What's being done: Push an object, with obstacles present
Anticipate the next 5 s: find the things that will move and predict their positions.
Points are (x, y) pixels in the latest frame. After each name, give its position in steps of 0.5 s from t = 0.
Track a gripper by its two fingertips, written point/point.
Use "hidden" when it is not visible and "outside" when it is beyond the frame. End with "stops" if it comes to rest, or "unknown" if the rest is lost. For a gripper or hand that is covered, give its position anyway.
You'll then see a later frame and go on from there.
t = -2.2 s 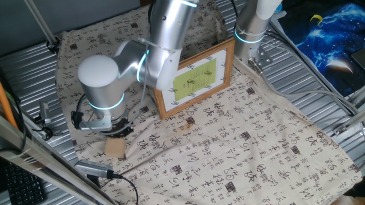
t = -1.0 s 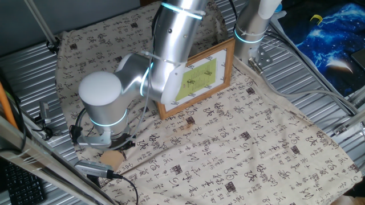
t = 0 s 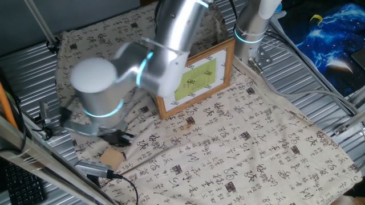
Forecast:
wooden cube: (112, 159) (112, 159) (112, 159) (112, 159) (112, 159) (112, 159) (113, 159) (113, 159) (113, 158) (115, 155) (120, 148)
gripper: (121, 146)/(121, 146) (105, 148)/(105, 148) (96, 159)/(96, 159) (95, 161)/(95, 161) (97, 165)/(97, 165) (99, 166)/(99, 166) (99, 166)/(99, 166) (100, 168)/(100, 168) (101, 168)/(101, 168) (104, 166)/(104, 166) (108, 157)/(108, 157)

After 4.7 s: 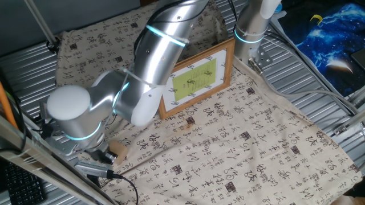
wooden cube: (116, 152) (123, 146) (125, 144) (125, 144) (125, 144) (125, 144) (125, 145) (129, 146) (134, 148) stops
gripper: (106, 162)/(106, 162) (112, 154)/(112, 154) (115, 151)/(115, 151) (111, 149)/(111, 149) (105, 146)/(105, 146) (109, 141)/(109, 141) (113, 142)/(113, 142) (120, 143)/(120, 143) (125, 144)/(125, 144) (127, 143)/(127, 143) (125, 147)/(125, 147)

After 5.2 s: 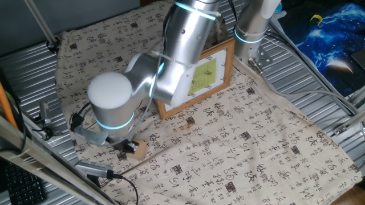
wooden cube: (136, 149) (136, 149) (137, 149) (137, 149) (137, 149) (137, 149) (137, 149) (139, 149) (141, 150) (143, 150) (146, 148)
gripper: (123, 150)/(123, 150) (123, 150)/(123, 150) (123, 151)/(123, 151) (124, 153)/(124, 153) (125, 152)/(125, 152) (125, 151)/(125, 151) (124, 152)/(124, 152) (127, 156)/(127, 156) (131, 158)/(131, 158) (133, 158)/(133, 158) (136, 156)/(136, 156)

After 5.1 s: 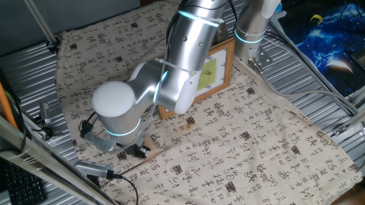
wooden cube: (147, 148) (153, 144) (162, 140) (171, 136) (178, 132) stops
gripper: (137, 155)/(137, 155) (142, 146)/(142, 146) (150, 144)/(150, 144) (160, 141)/(160, 141) (168, 135)/(168, 135) (172, 133)/(172, 133) (172, 133)/(172, 133) (171, 134)/(171, 134) (163, 138)/(163, 138) (147, 136)/(147, 136) (136, 134)/(136, 134)

